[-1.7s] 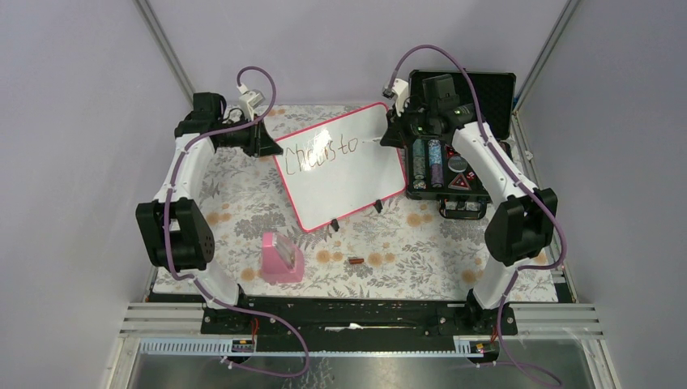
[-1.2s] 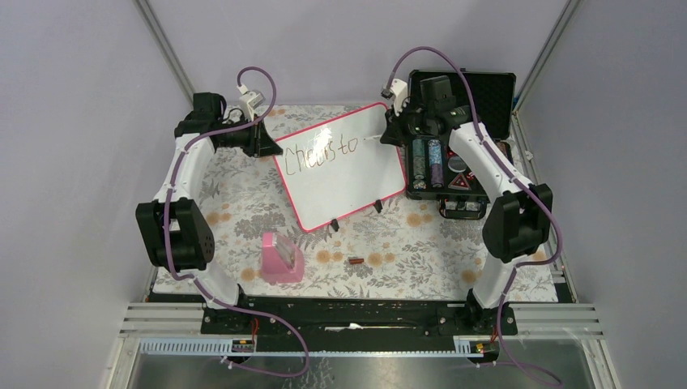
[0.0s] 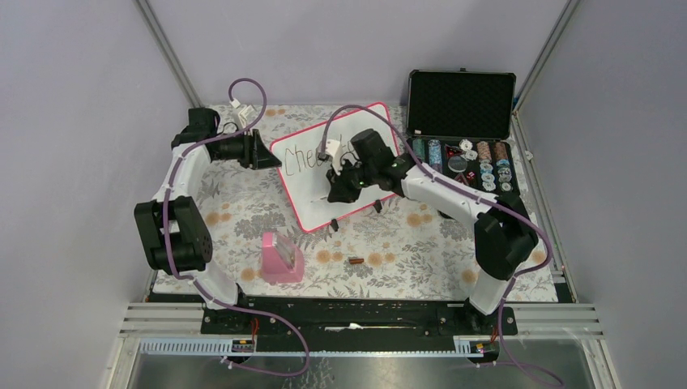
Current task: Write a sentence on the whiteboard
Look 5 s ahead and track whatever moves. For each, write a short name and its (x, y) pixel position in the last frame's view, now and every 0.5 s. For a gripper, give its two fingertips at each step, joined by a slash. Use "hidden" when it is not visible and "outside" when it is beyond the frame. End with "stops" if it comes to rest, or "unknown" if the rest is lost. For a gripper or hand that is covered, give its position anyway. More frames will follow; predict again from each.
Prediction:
robot's right gripper: (330, 197)/(330, 196) (320, 199)/(321, 197) (318, 198)/(319, 197) (317, 198)/(318, 197) (317, 199)/(318, 197) (319, 206)/(319, 205) (318, 201)/(318, 199) (320, 197)/(320, 196) (321, 201)/(322, 199) stops

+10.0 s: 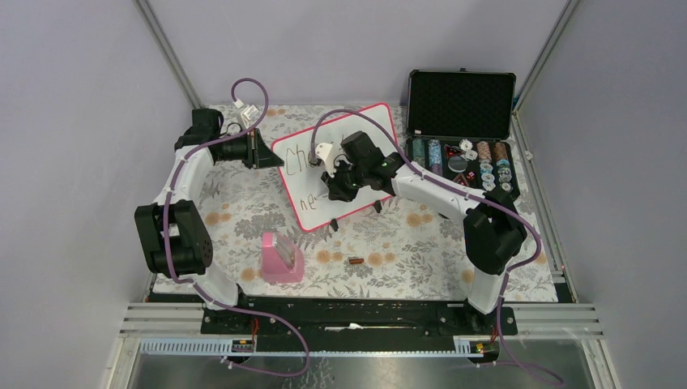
white marker pen: (328, 192) (330, 195) (332, 195) (333, 191) (333, 193) (335, 199) (336, 192) (335, 184) (338, 191) (343, 196) (343, 196)
robot's left gripper: (283, 161)/(284, 162) (283, 161)/(284, 162) (283, 161)/(284, 162) (283, 161)/(284, 162) (283, 161)/(284, 162) (283, 161)/(284, 162) (283, 161)/(284, 162) (283, 161)/(284, 162) (279, 166)/(284, 168) (281, 175)/(285, 177) (282, 171)/(283, 172)
robot's right gripper: (331, 196)/(332, 195) (334, 201)/(335, 200) (336, 196)/(337, 195) (335, 194)/(336, 192) (335, 194)/(336, 193) (339, 201)/(339, 200) (340, 194)/(340, 193) (338, 186)/(339, 185) (340, 193)/(341, 191) (347, 198)/(347, 196) (347, 197)/(347, 195)

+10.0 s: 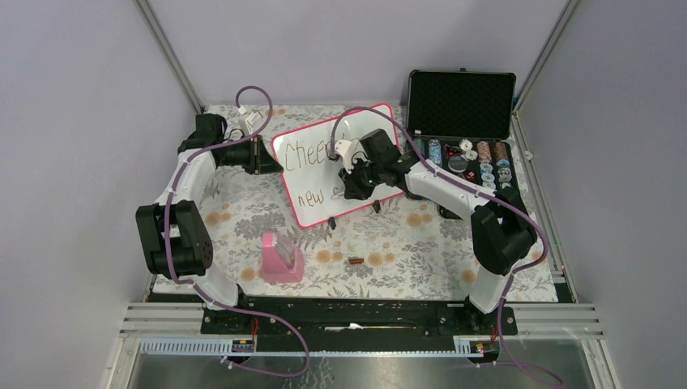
white marker pen: (345, 191) (347, 194) (350, 196) (349, 194) (351, 189) (353, 186) (355, 182) (358, 182) (356, 176) (356, 176) (357, 184)
robot's right gripper: (346, 195)/(347, 194) (356, 190)/(356, 189) (352, 200)/(352, 198) (351, 197)/(351, 196) (355, 193)/(356, 192) (354, 188)/(355, 187) (358, 186)/(359, 184) (362, 185)/(363, 184) (358, 178)/(359, 177) (358, 179)/(359, 178) (360, 187)/(361, 186)

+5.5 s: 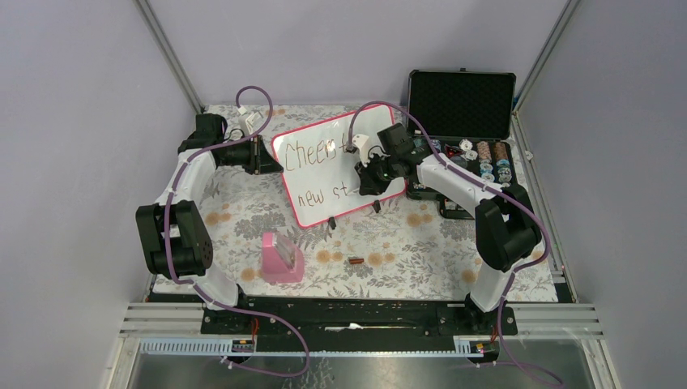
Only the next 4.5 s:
white marker pen: (359, 188) (360, 189) (362, 186) (363, 179) (365, 178) stops
robot's right gripper: (362, 191)/(363, 190) (363, 192)/(364, 191) (365, 188)/(365, 187) (365, 182)/(366, 181) (369, 180)/(370, 179) stops

